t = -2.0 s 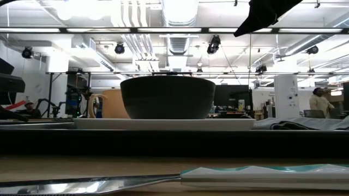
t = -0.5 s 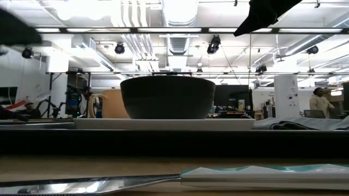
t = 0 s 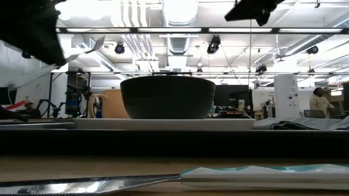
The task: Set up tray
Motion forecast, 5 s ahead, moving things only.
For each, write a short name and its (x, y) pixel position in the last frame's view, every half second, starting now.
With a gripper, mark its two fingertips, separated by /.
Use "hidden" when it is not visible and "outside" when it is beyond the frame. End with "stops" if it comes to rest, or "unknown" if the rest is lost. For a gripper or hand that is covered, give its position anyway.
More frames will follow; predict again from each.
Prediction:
fork with teal and white handle: (57, 65) (109, 23) (153, 5) (164, 5) (167, 5) (168, 5) (169, 7) (171, 5) (175, 5) (178, 4) (178, 4)
robot's left gripper: (60, 58)/(61, 57) (119, 7)/(119, 6) outside outside outside outside outside outside outside outside outside
robot's right gripper: (225, 20)/(225, 20) outside outside outside outside outside outside outside outside outside outside

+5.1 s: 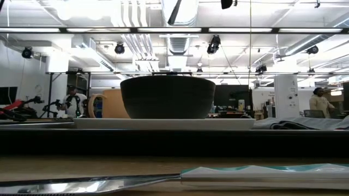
fork with teal and white handle: (178, 4) (197, 7) (255, 22) (273, 32) (276, 67) (278, 93) (272, 102) (264, 115) (264, 126) stops
dark bowl: (168, 97) (168, 97) (168, 97) (168, 97) (168, 97) (166, 97) (157, 97) (148, 97) stops
white plate: (164, 124) (164, 124) (164, 124) (164, 124) (164, 124) (162, 124) (152, 124) (141, 124) stops
peach mug: (116, 105) (116, 105) (116, 105) (116, 105) (116, 105) (114, 105) (108, 105) (102, 105) stops
grey cloth napkin: (303, 124) (303, 124) (303, 124) (303, 124) (303, 124) (301, 124) (294, 124) (285, 124) stops
black tray: (183, 140) (183, 140) (183, 140) (183, 140) (183, 140) (181, 140) (176, 141) (170, 141) stops
robot's right gripper: outside outside (242, 12)/(242, 13) (259, 32)/(259, 32) (261, 69)/(261, 70) (263, 93)/(263, 94) (256, 109)/(256, 109) (248, 106)/(253, 113) (244, 88)/(252, 101) (239, 72)/(243, 78) (229, 87)/(236, 91)

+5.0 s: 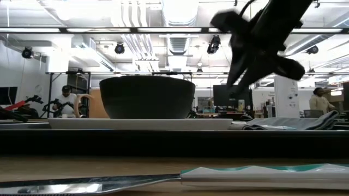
robot's right gripper: (229, 87)/(236, 91) (241, 111)/(249, 114) (240, 117)/(248, 119) (244, 119)/(252, 122) (242, 132)/(251, 135) (241, 107)/(249, 109) (240, 116)/(247, 118) (244, 118)/(251, 120) (240, 123)/(246, 126) (230, 120)/(236, 123) (210, 100)/(215, 104)

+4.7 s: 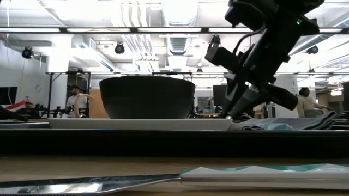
robot's right gripper: (224, 116)/(230, 119) (212, 101)/(217, 104) (223, 109)/(228, 112) (220, 113)/(225, 115) (215, 109)/(220, 111) (222, 109)/(227, 111) (237, 119)/(238, 119) (228, 116)/(228, 116) (219, 117)/(220, 117) (212, 111)/(212, 111) (233, 87)/(233, 87)

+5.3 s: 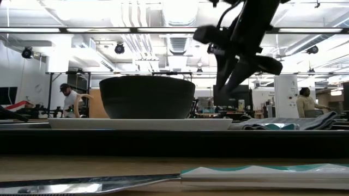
fork with teal and white handle: (261, 125) (261, 125) (261, 125) (261, 125) (263, 123) (259, 119) (254, 116) (248, 124) (245, 127) stops
dark bowl: (147, 97) (147, 97) (147, 97) (147, 97) (147, 97) (147, 97) (145, 97) (139, 97) (132, 95) (137, 96) (140, 96)
robot's right gripper: (219, 91)/(225, 93) (217, 104)/(225, 107) (227, 118)/(236, 122) (231, 131)/(239, 133) (237, 130)/(237, 130) (251, 113)/(251, 113) (243, 115)/(243, 115) (238, 125)/(241, 124) (228, 117)/(235, 114) (242, 97)/(246, 95) (278, 94)/(279, 94)

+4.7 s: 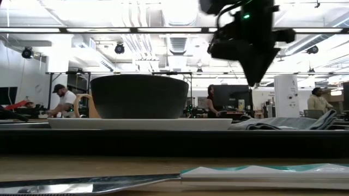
robot's right gripper: (252, 86)/(256, 84) (278, 100)/(278, 100) (283, 126)/(283, 126) (292, 133)/(292, 133) (283, 130)/(283, 130) (272, 136)/(272, 136) (274, 104)/(274, 104) outside outside (256, 78)/(226, 92) (241, 150)/(219, 139)

